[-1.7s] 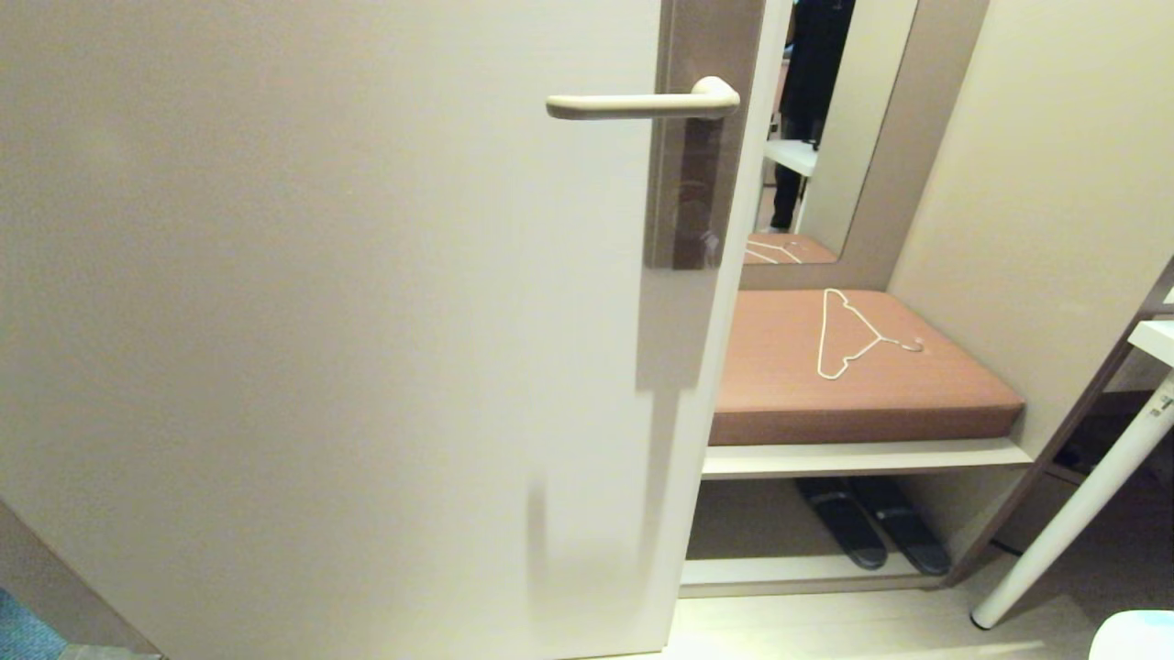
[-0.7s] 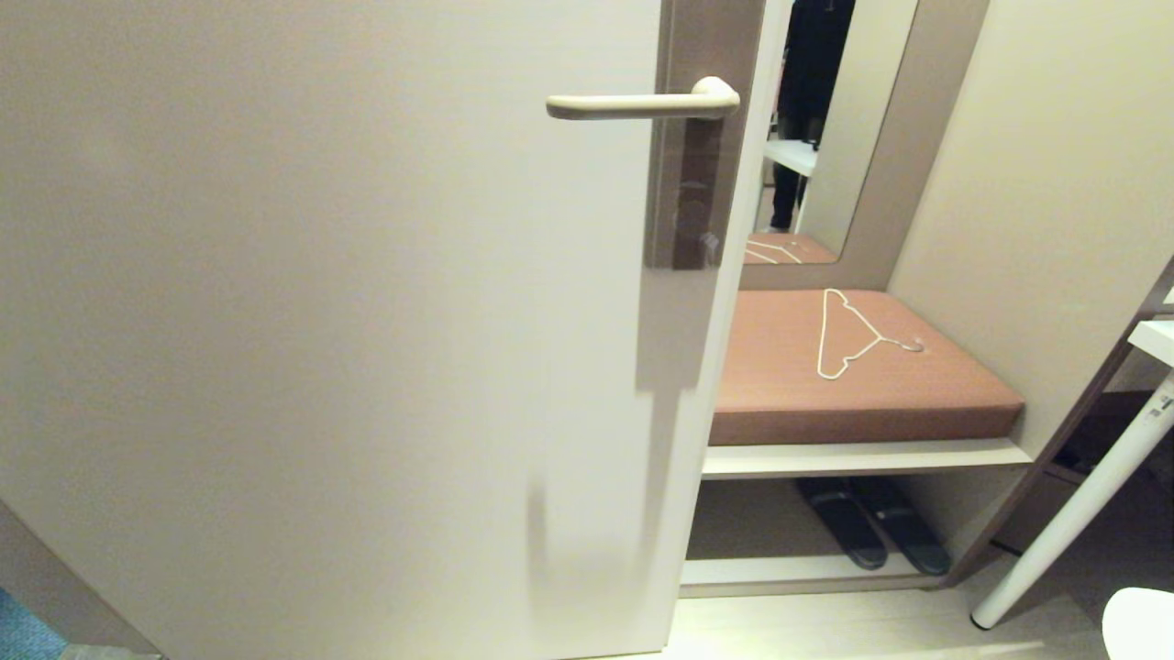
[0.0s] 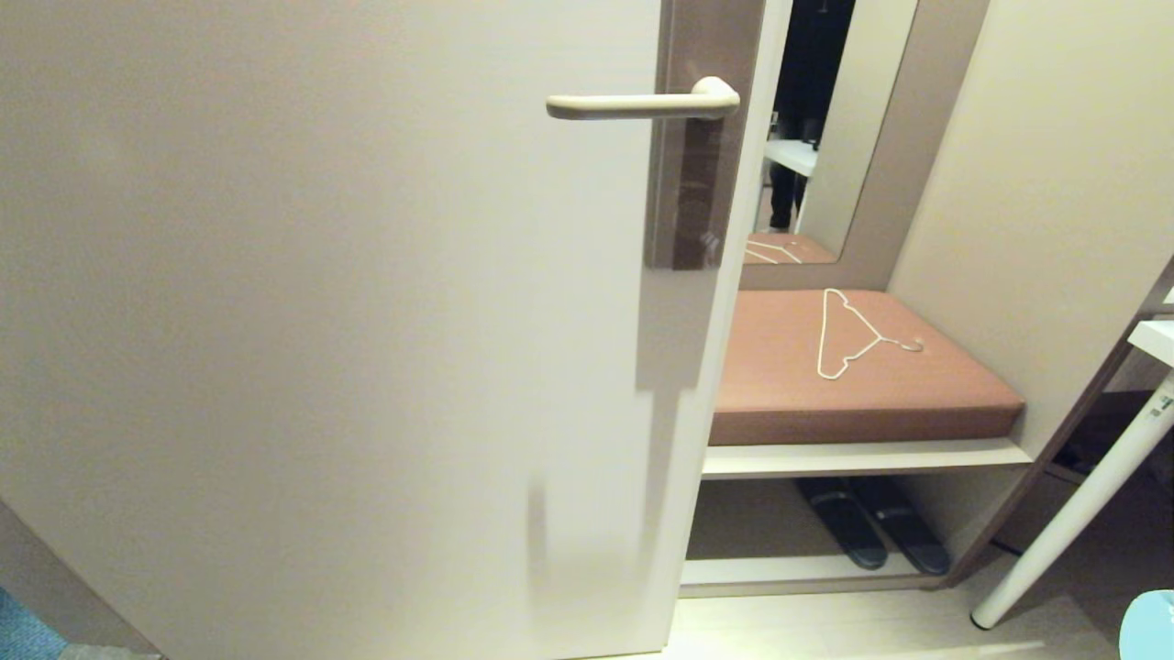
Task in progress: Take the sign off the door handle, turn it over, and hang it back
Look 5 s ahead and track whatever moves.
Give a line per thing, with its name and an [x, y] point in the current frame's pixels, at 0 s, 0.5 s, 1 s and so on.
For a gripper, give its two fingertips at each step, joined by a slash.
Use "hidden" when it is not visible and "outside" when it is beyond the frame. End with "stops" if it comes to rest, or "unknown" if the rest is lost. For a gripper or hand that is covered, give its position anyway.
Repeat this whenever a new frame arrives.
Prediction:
blue do-not-disturb sign: [1152, 631] [1151, 632] [1149, 633] [1148, 635] [1148, 636] [1148, 636] [1148, 636] [1155, 632] hidden hidden [1157, 422]

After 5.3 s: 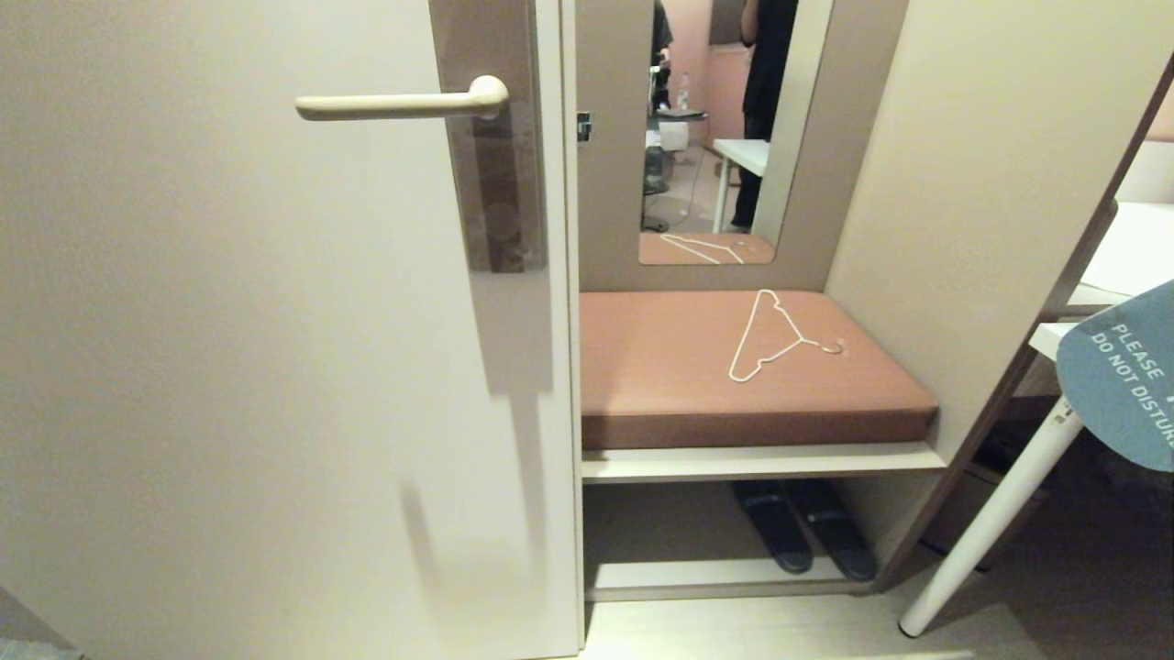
blue do-not-disturb sign: [1137, 368] [1118, 280] [1068, 221] [1003, 177] [918, 155] [838, 176] [792, 183] [779, 190] [771, 218] [746, 260] [735, 273]
robot's left gripper: outside [42, 552]/[44, 554] [200, 453]/[200, 456] [364, 388]/[365, 390] [452, 388]/[453, 390] [487, 309]/[488, 311] [513, 317]/[513, 318] [517, 361]/[518, 363] [515, 363]/[515, 364] [512, 365]/[512, 367] [503, 366]/[503, 368]
robot's right gripper: outside [1109, 315]/[1110, 314] [1054, 262]/[1054, 260] [964, 237]/[964, 236] [846, 219]/[845, 218] [776, 248]/[774, 247] [734, 254]/[733, 254] [731, 249]/[729, 249] [734, 301]/[731, 300] [713, 337]/[711, 336] [703, 346]/[700, 344]

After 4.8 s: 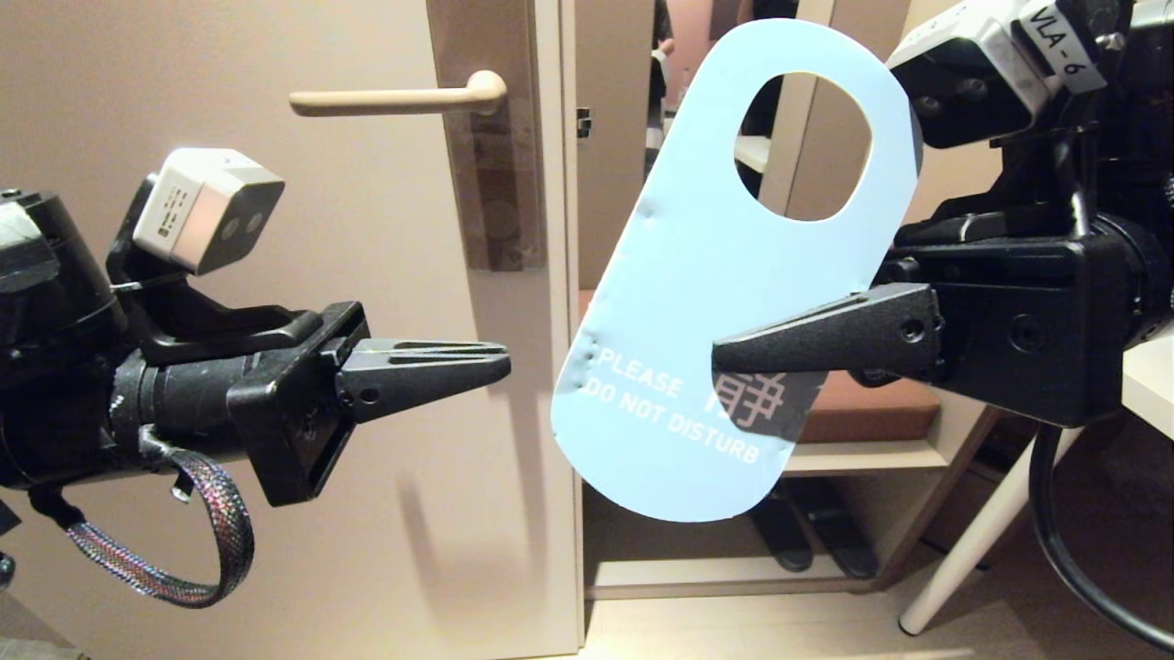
blue do-not-disturb sign: [739, 271] [729, 275] [721, 275] [668, 277] [637, 303] [607, 331] [578, 359] [582, 370] [590, 400] [585, 375] [583, 357]
robot's left gripper: [505, 365]/[505, 367] [500, 353]/[503, 383] [496, 338]/[500, 406] [490, 347]/[481, 428] [513, 379]/[502, 482] [552, 428]/[540, 572] [562, 438]/[539, 596] [558, 423]/[546, 567] [557, 426]/[547, 567] [563, 440]/[557, 586] [572, 415]/[575, 543]
robot's right gripper: [707, 343]/[704, 342] [698, 346]/[696, 345] [690, 345]/[688, 343] [636, 357]/[635, 355] [598, 379]/[597, 376] [580, 405]/[578, 403] [546, 451]/[545, 447] [549, 465]/[548, 461] [562, 476]/[562, 472] [557, 460]/[557, 456] [548, 453]/[548, 449]

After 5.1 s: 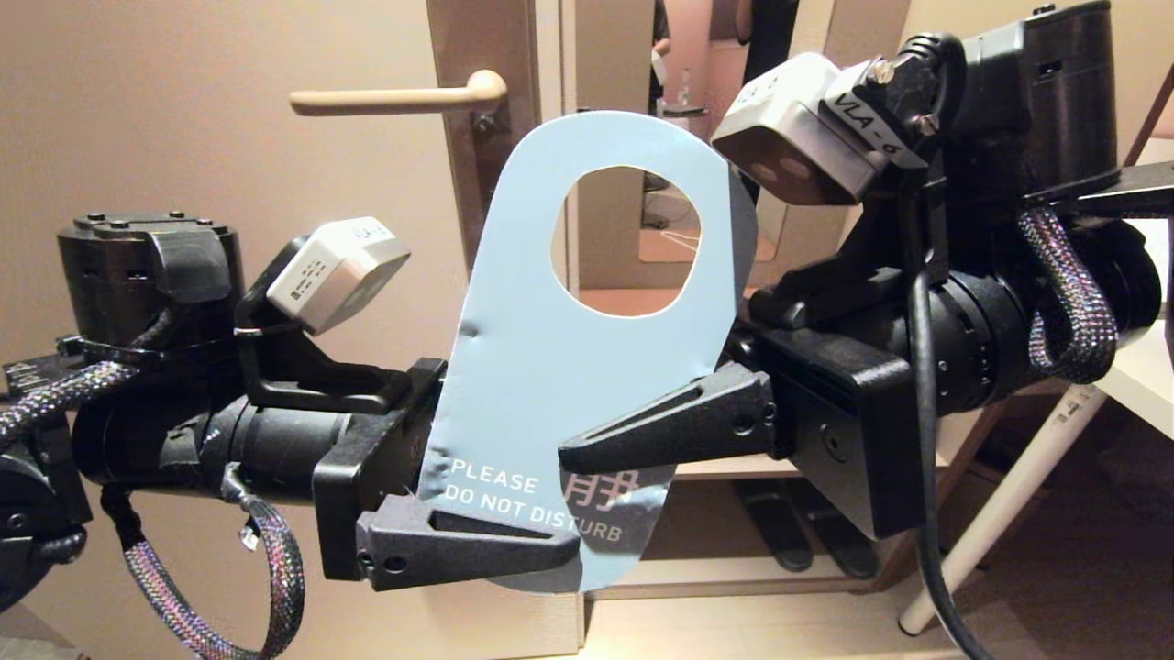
blue do-not-disturb sign: [583, 354] [583, 346] [582, 335] [581, 332] [588, 306] [593, 294] [598, 284] [594, 281] [589, 278] [585, 274] [578, 266]
robot's left gripper: [572, 415]/[576, 543] [571, 411]/[578, 534] [576, 399]/[586, 514] [579, 394]/[593, 504] [585, 401]/[592, 454] [588, 417]/[588, 420] stops
robot's right gripper: [547, 448]/[547, 444] [544, 424]/[545, 420] [541, 416]/[542, 413] [541, 415]/[542, 412] [542, 413]/[542, 410] [541, 414]/[541, 411] [541, 415]/[541, 412] [536, 412]/[537, 409] [524, 401]/[528, 382] [519, 441]/[535, 353] [612, 405]/[614, 318]

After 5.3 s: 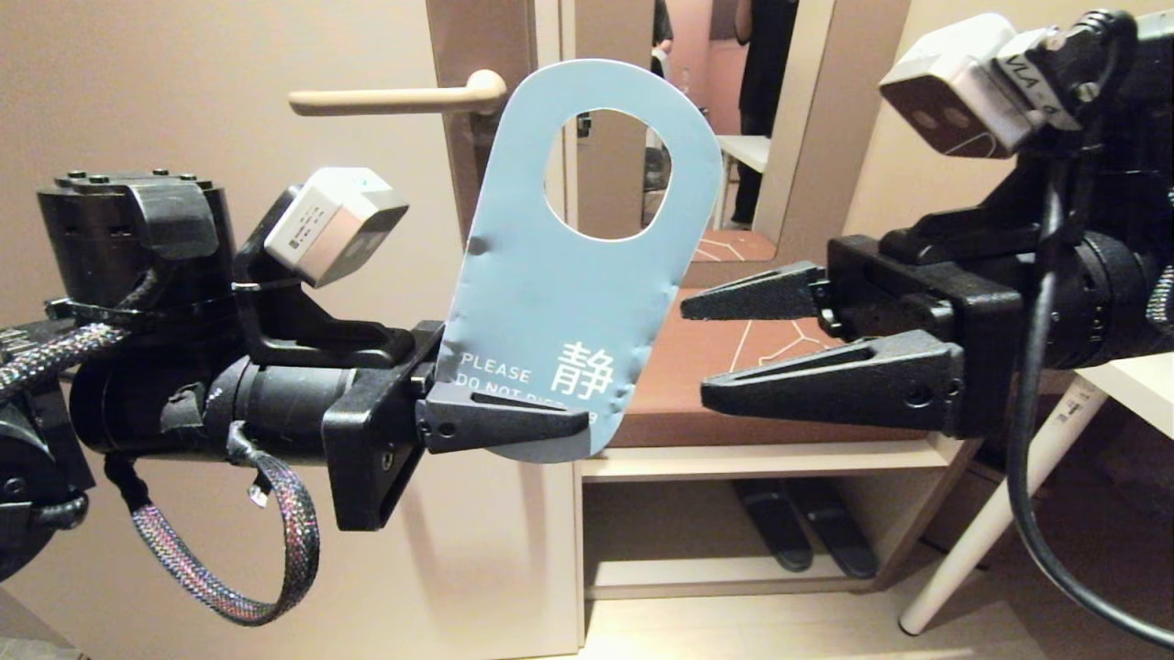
blue do-not-disturb sign: [574, 262] [545, 267] [512, 268] [471, 244] [453, 224] [452, 241] [437, 227] [351, 183] [264, 138] [223, 124] [185, 115]
robot's left gripper: [582, 415]/[582, 419] [568, 418]/[568, 421] [531, 456]/[531, 461] [508, 439]/[508, 444] [498, 424]/[498, 428] [494, 428]/[494, 432] [481, 411]/[481, 415] [446, 368]/[446, 371] [353, 303]/[353, 305] [304, 283]/[304, 284] [283, 277]/[284, 278]
robot's right gripper: [696, 382]/[680, 299] [857, 362]/[819, 284] [910, 334]/[911, 331] [1034, 347]/[1035, 346] [1111, 458]/[1113, 457] [1162, 577]/[1165, 576] outside outside outside outside outside

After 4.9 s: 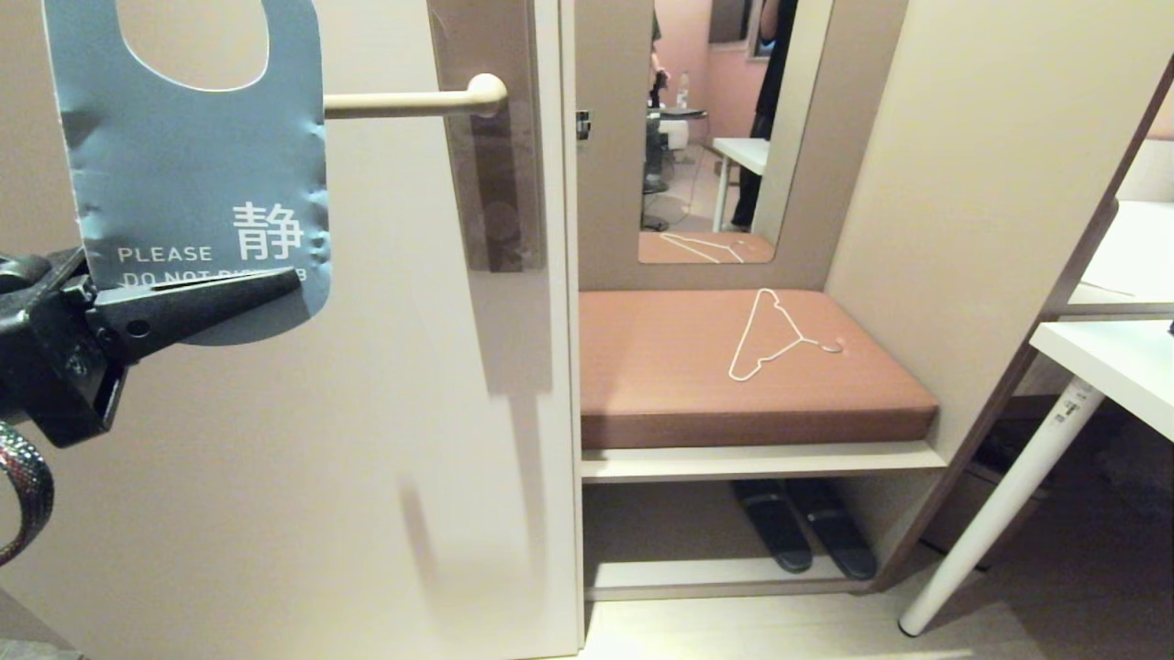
blue do-not-disturb sign: [193, 115] [132, 110] [179, 143] [233, 178] [245, 159] [253, 154] [279, 162] [295, 164] [312, 167] [337, 177] [363, 188]
robot's left gripper: [290, 279]/[291, 281] [223, 257]/[225, 258] [199, 260]/[201, 260] [273, 283]/[276, 283] [289, 253]/[292, 253] [294, 238]/[297, 238] [318, 247]/[321, 247] [335, 252]/[338, 253] [347, 254]/[350, 255] [361, 263]/[364, 263] [392, 272]/[395, 273]

